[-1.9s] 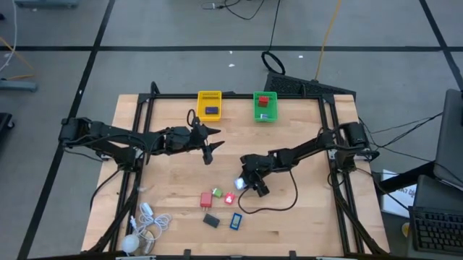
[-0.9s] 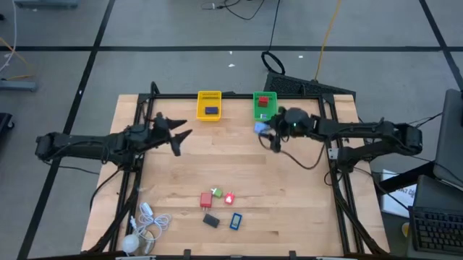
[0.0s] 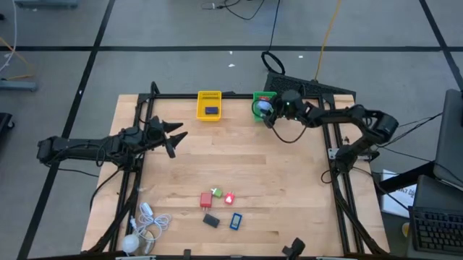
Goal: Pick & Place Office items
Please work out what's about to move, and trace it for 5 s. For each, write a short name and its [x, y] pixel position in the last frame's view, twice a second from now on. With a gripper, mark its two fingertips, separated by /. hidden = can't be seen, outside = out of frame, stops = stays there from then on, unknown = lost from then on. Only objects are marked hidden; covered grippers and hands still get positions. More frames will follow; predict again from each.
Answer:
robot's left gripper: [183, 123]/[188, 132] [183, 123]/[188, 131] [183, 123]/[188, 131] [183, 123]/[188, 131] [183, 123]/[188, 131] [183, 123]/[188, 131] [183, 123]/[188, 131] [183, 123]/[187, 131] [183, 121]/[186, 128] [185, 121]/[188, 129] [198, 152]/[198, 162]
robot's right gripper: [261, 108]/[266, 102] [264, 108]/[269, 102] [264, 109]/[269, 103] [262, 112]/[268, 106] [262, 112]/[268, 105] [259, 106]/[265, 98] [259, 142]/[256, 132] [268, 185]/[260, 174] [270, 193]/[263, 181] [243, 188]/[242, 174] [240, 193]/[239, 179]

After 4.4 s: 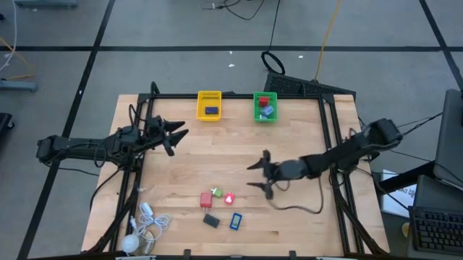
large red charger: [206, 201] [206, 201] [206, 201] [206, 201] [206, 201] [205, 203] [208, 203] [207, 196] [207, 166] [220, 151] [224, 149]
robot's left gripper: [185, 122]/[188, 129] [196, 143]/[196, 152] [204, 187]/[203, 198] [208, 193]/[208, 204] [208, 193]/[208, 205] [210, 195]/[208, 212] [208, 197]/[207, 211] [207, 188]/[207, 201] [208, 156]/[210, 169] [222, 142]/[223, 154] [226, 143]/[227, 155]
robot's right gripper: [247, 183]/[246, 169] [239, 195]/[238, 181] [246, 181]/[246, 166] [251, 177]/[250, 162] [251, 177]/[250, 162] [251, 177]/[250, 162] [251, 177]/[250, 162] [251, 177]/[250, 162] [247, 159]/[250, 146] [231, 153]/[233, 143] [223, 155]/[224, 144]

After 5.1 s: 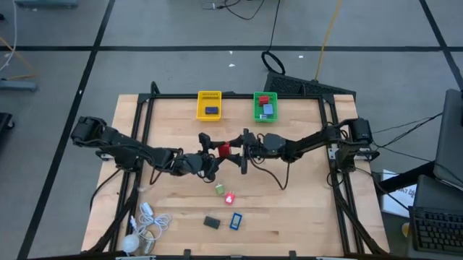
large red charger: [224, 149] [224, 150] [236, 136] [251, 117] [262, 102] [261, 101] [260, 101] [261, 103] [260, 106] stops
robot's left gripper: [226, 143]/[227, 155] [225, 143]/[228, 158] [212, 143]/[213, 166] [186, 129]/[191, 149] [179, 125]/[186, 142] [180, 125]/[187, 142] [180, 125]/[187, 142] [179, 125]/[187, 142] [179, 125]/[186, 142] [183, 132]/[186, 148] [198, 156]/[198, 173]
robot's right gripper: [222, 155]/[223, 144] [222, 152]/[222, 147] [230, 142]/[231, 137] [248, 120]/[251, 115] [264, 101]/[268, 99] [258, 104]/[261, 101] [257, 105]/[261, 103] [259, 105]/[263, 102] [253, 108]/[260, 103] [253, 144]/[251, 135] [268, 158]/[265, 148]

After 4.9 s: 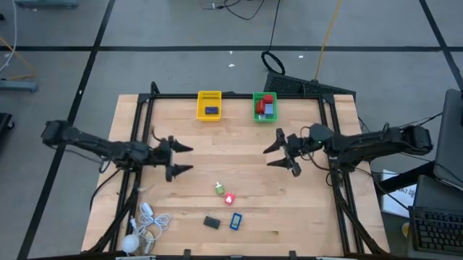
green charger: [219, 188] [220, 189] [220, 190] [221, 189] [220, 178] [224, 147] [226, 139] [228, 131] [233, 127] [238, 124] [243, 121]
robot's left gripper: [194, 150]/[194, 167] [217, 174]/[219, 193] [221, 181]/[222, 199] [222, 183]/[223, 194] [223, 169]/[225, 180] [226, 140]/[226, 150] [229, 126]/[228, 136] [230, 125]/[229, 134] [230, 125]/[230, 134] [226, 128]/[231, 144] [203, 121]/[208, 137]
robot's right gripper: [267, 162]/[263, 152] [270, 156]/[267, 146] [270, 156]/[267, 146] [270, 156]/[267, 146] [267, 153]/[265, 143] [257, 139]/[260, 131] [237, 132]/[238, 125] [227, 133]/[227, 126] [228, 134]/[228, 131] [231, 134]/[230, 131] [245, 120]/[246, 117]

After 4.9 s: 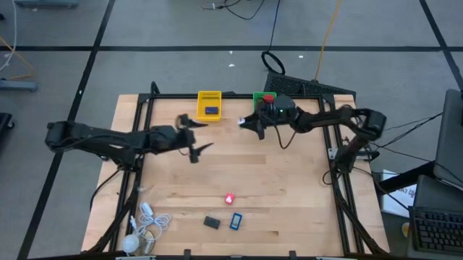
green charger: [242, 121] [251, 119] [259, 117] [268, 114] stops
pink charger: [229, 198] [229, 198] [229, 198] [229, 198] [230, 197] [230, 197] [231, 195] [231, 187] [231, 180] [233, 159] [236, 146]
robot's left gripper: [209, 125]/[213, 142] [188, 115]/[196, 130] [189, 117]/[196, 131] [190, 119]/[196, 132] [203, 144]/[204, 159] [229, 184]/[228, 200] [234, 192]/[231, 206] [233, 190]/[231, 201] [235, 176]/[233, 183] [236, 149]/[235, 154] [237, 144]/[237, 150]
robot's right gripper: [240, 124]/[240, 120] [262, 114]/[266, 111] [268, 112]/[271, 110] [263, 116]/[272, 108] [260, 135]/[262, 123] [265, 153]/[263, 138] [265, 155]/[263, 140] [265, 155]/[263, 140] [263, 149]/[264, 135] [245, 151]/[248, 139] [237, 152]/[238, 142]

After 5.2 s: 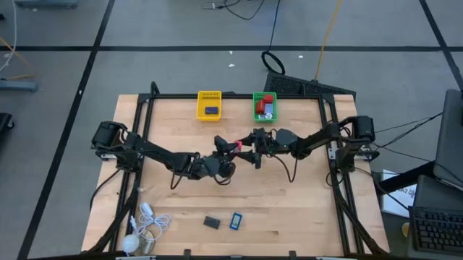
pink charger: [237, 146] [239, 146] [245, 139] [252, 133] [258, 126] [268, 108] [268, 103] [268, 104] [268, 106] stops
robot's left gripper: [238, 144]/[238, 150] [239, 146]/[240, 152] [238, 151]/[241, 164] [227, 163]/[225, 182] [202, 143]/[202, 163] [191, 139]/[191, 156] [189, 132]/[190, 149] [189, 133]/[190, 149] [189, 133]/[190, 149] [189, 134]/[190, 149] [190, 139]/[190, 154]
robot's right gripper: [235, 153]/[235, 142] [234, 152]/[233, 147] [234, 152]/[233, 147] [235, 146]/[235, 142] [253, 130]/[256, 124] [264, 112]/[269, 108] [265, 103]/[270, 100] [265, 106]/[270, 103] [264, 106]/[271, 102] [253, 113]/[256, 107] [253, 154]/[250, 145]

